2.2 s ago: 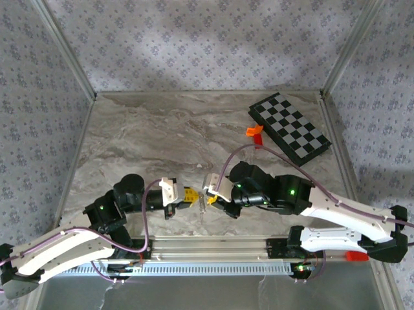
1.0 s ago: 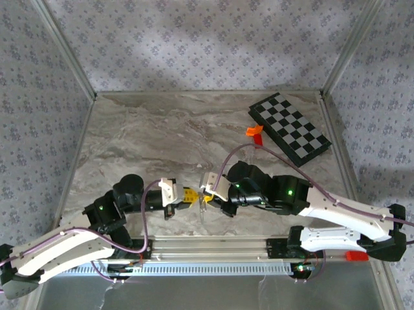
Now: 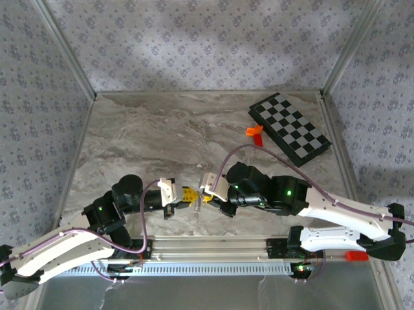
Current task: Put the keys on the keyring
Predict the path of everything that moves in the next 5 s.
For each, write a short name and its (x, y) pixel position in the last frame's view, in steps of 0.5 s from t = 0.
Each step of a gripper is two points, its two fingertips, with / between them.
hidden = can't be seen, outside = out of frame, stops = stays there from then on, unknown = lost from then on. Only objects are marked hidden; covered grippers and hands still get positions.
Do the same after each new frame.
large metal keyring: (198, 207) (198, 207) (198, 206) (198, 206) (198, 206) (198, 206) (200, 207) (201, 206) (200, 205) (196, 202) (191, 198)
key with yellow tag: (205, 200) (205, 201) (205, 201) (205, 201) (205, 201) (205, 201) (205, 202) (206, 202) (207, 203) (216, 205) (224, 207)
second key with yellow tag: (193, 201) (193, 201) (193, 201) (194, 201) (194, 201) (194, 201) (194, 201) (195, 201) (194, 200) (190, 197) (186, 194)
robot's left gripper: (197, 195)/(197, 195) (197, 195)/(197, 195) (197, 195)/(197, 195) (197, 195)/(197, 195) (197, 195)/(197, 195) (197, 195)/(197, 195) (197, 195)/(197, 195) (198, 195)/(198, 195) (196, 191)/(196, 191) (187, 186)/(187, 186) (186, 186)/(186, 186)
robot's right gripper: (206, 198)/(206, 197) (206, 198)/(206, 198) (205, 198)/(206, 198) (206, 198)/(206, 198) (205, 199)/(205, 199) (206, 198)/(206, 197) (207, 197)/(207, 197) (206, 198)/(206, 198) (210, 195)/(211, 195) (231, 196)/(231, 196) (234, 207)/(234, 207)

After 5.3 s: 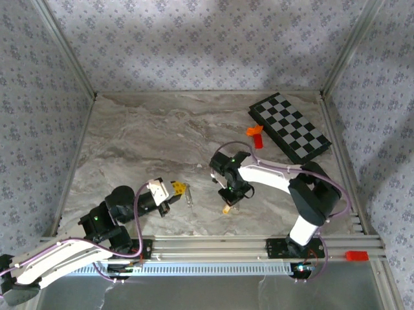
large metal keyring: (189, 196) (191, 197) (191, 198) (192, 199) (193, 198) (193, 198) (193, 198) (193, 199) (193, 200) (194, 205) (197, 210)
key with yellow tag: (229, 208) (226, 201) (226, 200) (224, 201) (225, 201) (225, 202) (223, 202) (222, 201) (221, 201) (213, 200) (212, 207)
second key with yellow tag: (183, 192) (186, 193) (186, 193) (186, 193) (187, 193) (186, 193) (187, 194) (187, 195) (188, 196) (188, 201) (190, 205)
robot's left gripper: (185, 186)/(185, 186) (187, 186)/(187, 186) (188, 187)/(188, 187) (189, 188)/(189, 188) (190, 188)/(190, 188) (189, 187)/(189, 187) (189, 188)/(189, 188) (189, 188)/(189, 188) (190, 189)/(190, 189) (192, 193)/(192, 193) (195, 199)/(195, 199)
robot's right gripper: (232, 203)/(232, 203) (229, 196)/(229, 196) (225, 193)/(233, 189) (225, 193)/(234, 190) (225, 193)/(232, 190) (226, 196)/(230, 194) (226, 196)/(228, 194) (225, 195)/(226, 195) (221, 196)/(221, 196) (209, 196)/(209, 195) (210, 203)/(210, 203)

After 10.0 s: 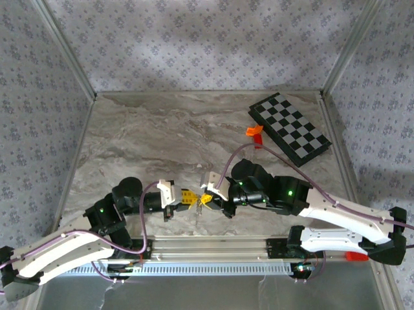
robot's left gripper: (198, 198)/(198, 198) (198, 198)/(198, 198) (199, 200)/(199, 200) (199, 197)/(199, 197) (200, 188)/(200, 188) (201, 193)/(201, 193) (201, 193)/(201, 194) stops
robot's right gripper: (202, 200)/(202, 200) (202, 202)/(202, 202) (203, 205)/(203, 205) (205, 203)/(205, 202) (207, 205)/(209, 197) (212, 194)/(214, 186) (207, 197)/(208, 190) (204, 197)/(205, 191) (204, 196)/(204, 196) stops

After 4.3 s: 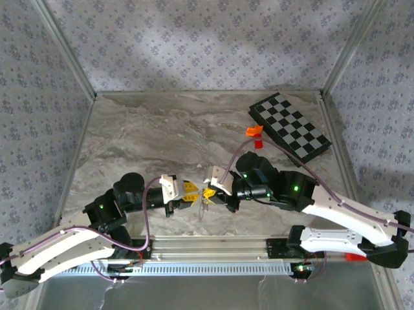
robot's right gripper: (205, 194)/(205, 194) (206, 197)/(206, 197) (205, 197)/(205, 197) (203, 196)/(204, 190) (206, 192)/(207, 185) (205, 196)/(205, 187) (205, 192)/(205, 192) (206, 193)/(206, 192) (208, 195)/(208, 195) (208, 195)/(208, 194) (209, 195)/(210, 187)

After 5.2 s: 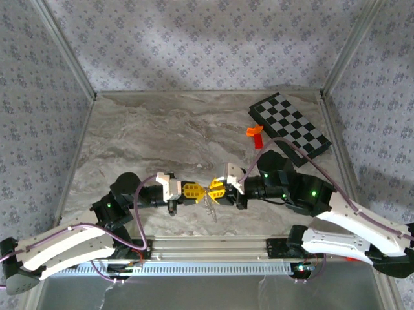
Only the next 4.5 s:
large metal keyring: (210, 205) (208, 205) (207, 201) (206, 201) (209, 202) (208, 203) (208, 203) (204, 200) (202, 209) (199, 208)
key with yellow tag: (213, 198) (213, 198) (213, 196) (213, 196) (212, 196) (213, 198) (213, 196) (210, 194) (208, 190) (208, 200)
second key with yellow tag: (201, 197) (201, 197) (202, 195) (201, 195) (201, 196) (201, 196) (201, 195) (201, 192) (195, 200) (193, 202)
robot's left gripper: (205, 191)/(205, 191) (205, 191)/(205, 191) (206, 188)/(206, 189) (205, 189)/(205, 189) (207, 190)/(207, 190) (207, 190)/(207, 190) (206, 189)/(206, 189) (205, 187)/(205, 187) (200, 193)/(200, 193) (198, 196)/(198, 196)

